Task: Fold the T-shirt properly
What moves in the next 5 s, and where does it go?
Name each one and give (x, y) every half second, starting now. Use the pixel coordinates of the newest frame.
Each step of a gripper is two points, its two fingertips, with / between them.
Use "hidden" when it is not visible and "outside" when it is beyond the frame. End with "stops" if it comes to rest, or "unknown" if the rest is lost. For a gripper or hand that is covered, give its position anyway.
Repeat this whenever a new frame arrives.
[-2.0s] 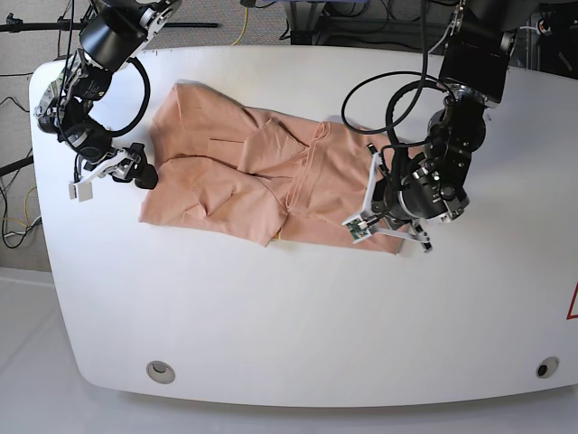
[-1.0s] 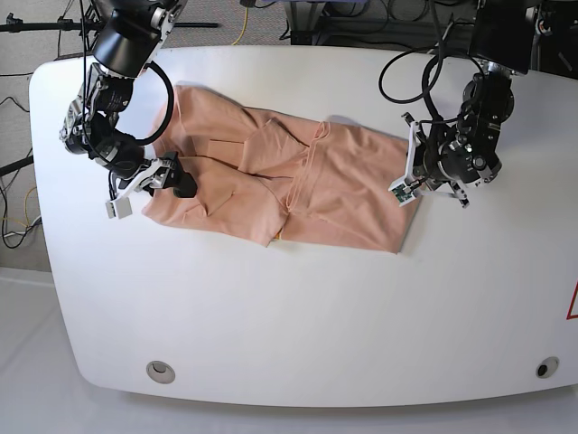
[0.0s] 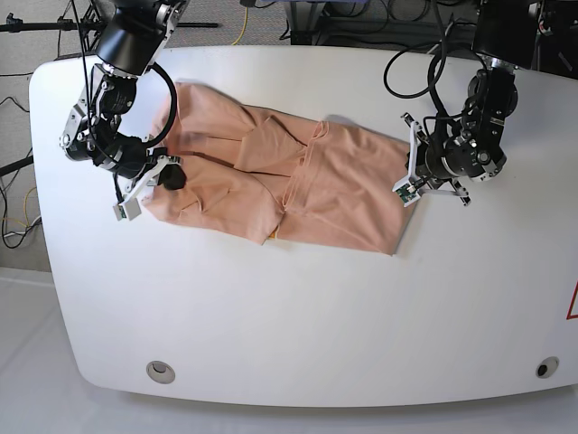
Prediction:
peach T-shirt: (274, 175) (286, 186) (308, 194) (325, 199) (335, 201) (337, 201) (337, 201) (339, 202) (339, 202) (338, 199) (338, 194)
robot's left gripper: (406, 162)/(406, 162) (395, 163)/(395, 163) (389, 161)/(389, 161) (388, 161)/(388, 161) (382, 159)/(382, 159) (381, 159)/(381, 159) (384, 160)/(384, 160) (416, 189)/(416, 189) (464, 202)/(464, 202) (499, 199)/(499, 199) (498, 189)/(498, 189)
robot's right gripper: (180, 188)/(179, 188) (223, 211)/(221, 212) (282, 219)/(280, 220) (337, 224)/(335, 225) (368, 212)/(366, 213) (379, 199)/(374, 202) (387, 188)/(363, 204) (388, 200)/(365, 216) (390, 204)/(367, 221) (398, 194)/(375, 214) (426, 186)/(406, 206)

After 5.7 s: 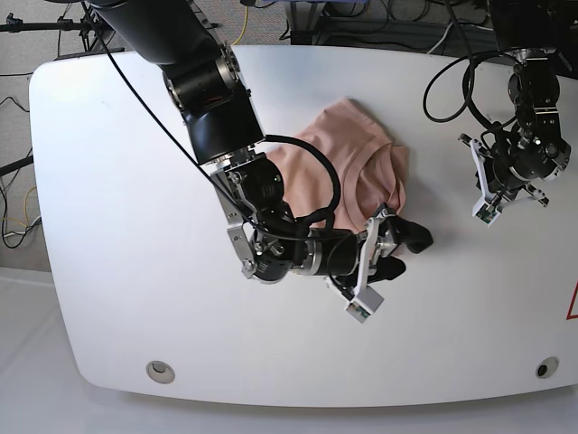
robot's left gripper: (481, 188)/(481, 188) (465, 184)/(465, 184) (457, 182)/(457, 182) (456, 177)/(456, 177) (461, 178)/(461, 178) (461, 177)/(461, 177) (431, 190)/(431, 190) (399, 172)/(399, 172) (362, 146)/(362, 146) (352, 127)/(352, 127) (348, 149)/(348, 149)
robot's right gripper: (423, 245)/(400, 267) (370, 226)/(345, 243) (388, 199)/(364, 216) (410, 193)/(388, 214) (447, 209)/(426, 229) (428, 254)/(405, 269) (347, 277)/(346, 277) (335, 279)/(334, 280) (344, 273)/(343, 274) (334, 258)/(333, 258) (314, 244)/(313, 244)

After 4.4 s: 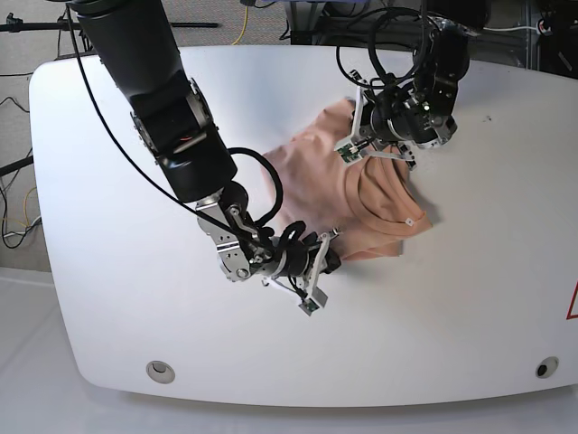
peach T-shirt: (341, 187) (333, 193) (326, 196) (319, 196) (312, 196) (314, 198) (328, 202) (334, 202) (334, 202) (334, 207) (335, 221)
robot's left gripper: (354, 124)/(354, 124) (348, 144)/(348, 144) (356, 166)/(356, 166) (377, 184)/(377, 184) (383, 208)/(383, 208) (384, 218)/(384, 218) (420, 238)/(420, 238) (419, 235)/(419, 235) (461, 209)/(461, 209) (509, 185)/(509, 185) (531, 174)/(531, 174)
robot's right gripper: (338, 264)/(337, 265) (317, 244)/(316, 245) (287, 240)/(286, 241) (254, 225)/(253, 225) (250, 197)/(249, 197) (251, 180)/(250, 180) (251, 204)/(250, 205) (257, 186)/(256, 187) (317, 143)/(316, 144) (333, 138)/(332, 139) (342, 160)/(341, 160)

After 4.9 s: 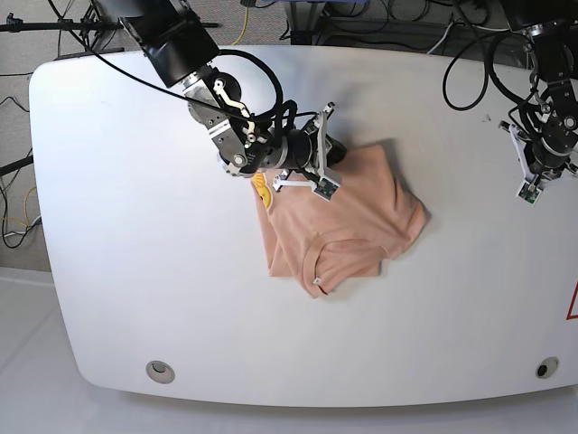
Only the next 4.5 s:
peach T-shirt: (335, 217) (336, 238) (332, 259) stops
robot's left gripper: (531, 177)/(531, 177) (528, 169)/(528, 169) (527, 168)/(527, 168) (522, 163)/(522, 163) (564, 163)/(564, 163) outside outside (542, 8)/(542, 8) outside outside
robot's right gripper: (339, 156)/(339, 156) (349, 178)/(349, 178) (345, 204)/(344, 205) (345, 205)/(344, 206) (243, 220)/(242, 221) (125, 138)/(124, 138) (81, 72)/(80, 72) outside outside outside

